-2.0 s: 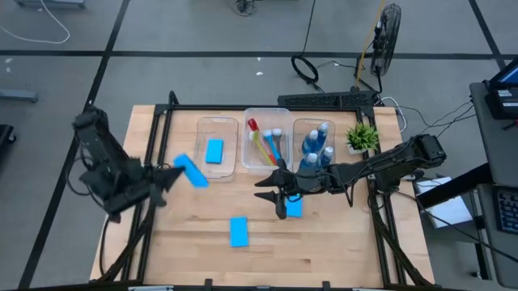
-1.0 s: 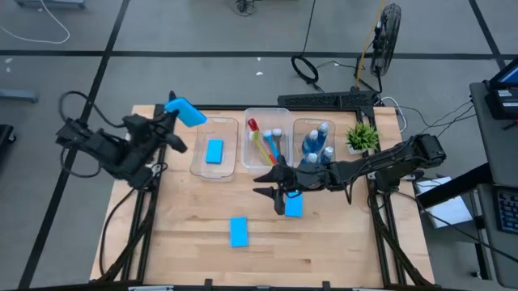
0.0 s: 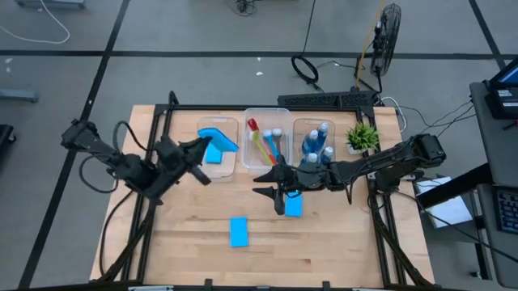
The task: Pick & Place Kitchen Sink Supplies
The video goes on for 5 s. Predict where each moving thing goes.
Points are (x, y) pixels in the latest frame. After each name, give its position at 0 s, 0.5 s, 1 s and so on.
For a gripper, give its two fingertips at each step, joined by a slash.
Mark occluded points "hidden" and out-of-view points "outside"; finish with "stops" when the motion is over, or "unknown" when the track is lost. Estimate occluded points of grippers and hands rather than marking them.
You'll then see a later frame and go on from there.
robot's left gripper: (210, 136)/(210, 136) (221, 129)/(221, 129) (215, 125)/(215, 125) (212, 138)/(212, 138) (211, 142)/(211, 142) (212, 142)/(214, 143) (211, 138)/(219, 141) (210, 151)/(215, 156) (215, 189)/(221, 195) (225, 219)/(233, 223) (226, 230)/(237, 233)
robot's right gripper: (253, 188)/(254, 181) (253, 189)/(254, 182) (253, 189)/(254, 181) (253, 189)/(254, 182) (253, 189)/(254, 182) (253, 189)/(254, 182) (253, 192)/(254, 184) (261, 203)/(260, 195) (264, 205)/(264, 197) stops

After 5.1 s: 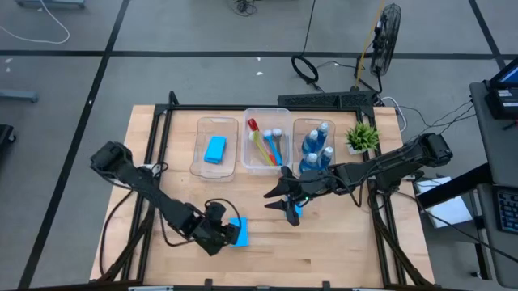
blue sponge: (239, 232) (239, 232) (239, 232) (234, 229) (229, 226) (224, 224) (213, 227) (185, 199) (192, 119) (190, 109) (189, 99)
robot's left gripper: (226, 230)/(237, 234) (226, 232)/(238, 235) (225, 230)/(238, 232) (225, 228)/(229, 229) (221, 223)/(221, 223) (223, 219)/(223, 219) (219, 225)/(219, 225) (197, 192)/(197, 192) (184, 117)/(184, 117) (176, 95)/(176, 95) (181, 95)/(181, 95)

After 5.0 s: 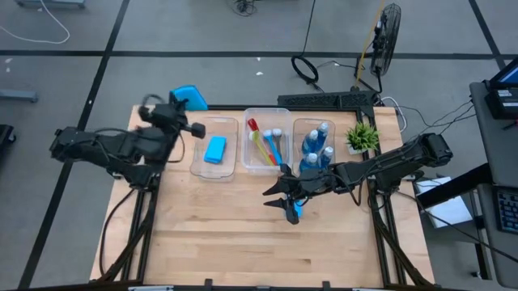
blue sponge: (189, 99) (208, 121) (217, 134) (223, 142) (226, 146) (228, 148) stops
robot's left gripper: (183, 96)/(183, 96) (201, 120)/(201, 120) (212, 134)/(212, 134) (218, 141)/(218, 141) (217, 142)/(220, 144) (213, 137)/(223, 142) (201, 123)/(214, 131) (188, 115)/(196, 130) (177, 117)/(183, 134) (174, 120)/(180, 138) (174, 120)/(180, 138)
robot's right gripper: (264, 203)/(263, 195) (263, 200)/(263, 192) (263, 199)/(263, 191) (263, 199)/(263, 191) (263, 199)/(263, 191) (275, 202)/(275, 195) (295, 215)/(296, 209) (301, 214)/(305, 210) (299, 212)/(305, 211) (295, 207)/(305, 205) (296, 206)/(305, 206)

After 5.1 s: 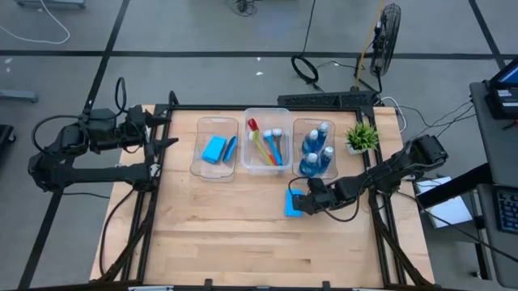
blue sponge: (294, 203) (294, 203) (295, 203) (287, 217) (264, 215) (284, 217) (266, 199) (248, 182) (248, 161) stops
robot's left gripper: (174, 120)/(180, 138) (174, 118)/(180, 137) (174, 118)/(180, 137) (174, 119)/(180, 136) (185, 125)/(191, 140) (207, 138)/(209, 153) (224, 149)/(222, 167) (232, 159)/(232, 178) (235, 159)/(240, 178) (242, 152)/(250, 170) (245, 154)/(251, 164)
robot's right gripper: (297, 205)/(305, 206) (298, 206)/(305, 207) (303, 207)/(304, 207) (294, 218)/(294, 218) (269, 216)/(269, 216) (283, 217)/(283, 217) (269, 202)/(269, 202) (254, 181)/(254, 181) (255, 160)/(255, 160) stops

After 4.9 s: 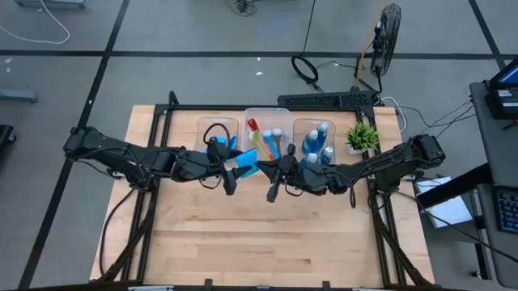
blue sponge: (248, 163) (233, 153) (216, 142) (206, 135) (212, 141) (217, 144) stops
robot's left gripper: (245, 152)/(252, 166) (245, 160)/(245, 161) (212, 143)/(212, 143) (205, 134)/(206, 134) (216, 142)/(216, 142) (217, 144)/(218, 144) (211, 143)/(220, 146) (193, 143)/(205, 149) (184, 135)/(185, 151) (178, 140)/(175, 159) (181, 147)/(178, 165)
robot's right gripper: (256, 162)/(256, 162) (256, 164)/(256, 163) (255, 182)/(258, 175) (269, 191)/(271, 184) (282, 191)/(283, 184) (283, 191)/(285, 184) (283, 191)/(285, 185) (283, 201)/(284, 194) (290, 199)/(290, 192) (312, 191)/(311, 185) (323, 185)/(322, 181)

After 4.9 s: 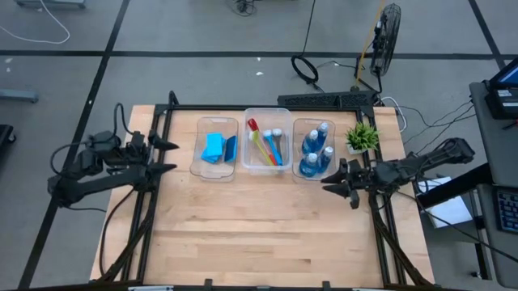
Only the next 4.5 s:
robot's left gripper: (179, 146)/(176, 165) (195, 149)/(192, 167) (203, 155)/(200, 172) stops
robot's right gripper: (323, 187)/(321, 182) (324, 180)/(324, 174) (324, 176)/(324, 171) (322, 186)/(321, 181) (323, 189)/(322, 184) (326, 198)/(324, 192) stops

